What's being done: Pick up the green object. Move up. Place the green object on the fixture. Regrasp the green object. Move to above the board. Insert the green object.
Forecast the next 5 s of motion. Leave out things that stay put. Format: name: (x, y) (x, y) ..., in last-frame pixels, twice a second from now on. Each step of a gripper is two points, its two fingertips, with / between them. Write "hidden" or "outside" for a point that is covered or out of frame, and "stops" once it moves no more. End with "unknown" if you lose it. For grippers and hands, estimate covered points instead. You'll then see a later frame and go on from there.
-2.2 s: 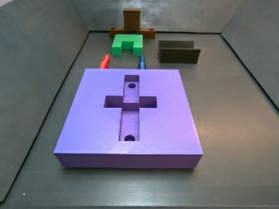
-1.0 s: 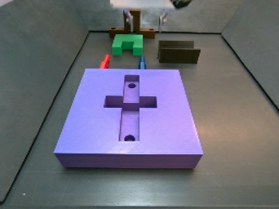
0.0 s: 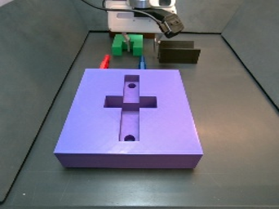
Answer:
green U-shaped block: (128, 44) (131, 44) (130, 44) (132, 42) (134, 34) (137, 27) (145, 19) (161, 12) (173, 19) (178, 34) (180, 36)
gripper: (154, 50)/(130, 50) (146, 51)/(136, 51) (145, 51)/(135, 50) (148, 50)/(137, 49) (146, 50)/(136, 49) (146, 34)/(135, 33) (164, 21)/(151, 20) (182, 13)/(167, 13) (194, 12)/(180, 14) (199, 27)/(185, 29) (202, 32)/(188, 33)

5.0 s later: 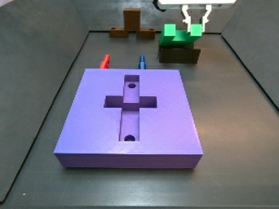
green U-shaped block: (180, 36) (180, 39) (181, 41) (181, 44) stops
gripper: (202, 32)/(188, 33) (204, 34)/(191, 35) (208, 38)/(184, 40) (212, 35)/(183, 36) (214, 29)/(185, 30) (220, 15)/(190, 17) (220, 7)/(191, 10) (221, 10)/(191, 9) (219, 24)/(189, 22) (213, 39)/(185, 39) (209, 43)/(182, 42)

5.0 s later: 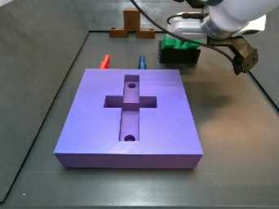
green U-shaped block: (181, 44) (180, 44) (179, 45) (179, 45) (181, 33) hidden hidden hidden hidden hidden (148, 8)
gripper: (209, 43)/(182, 42) (200, 44)/(188, 44) (198, 44)/(186, 44) (196, 44)/(184, 44) (195, 43)/(183, 43) outside outside outside outside outside outside

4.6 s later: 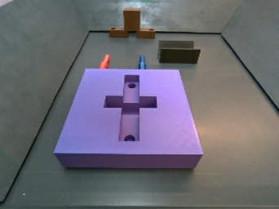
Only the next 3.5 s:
green U-shaped block: hidden (148, 8) (143, 39) (138, 68) (130, 79) (128, 84) (128, 92) (129, 99)
gripper: outside outside (198, 36)/(173, 38) (171, 62)/(148, 62) (162, 76)/(141, 76) (158, 79)/(137, 80) (157, 89)/(137, 90) (157, 96)/(138, 96)

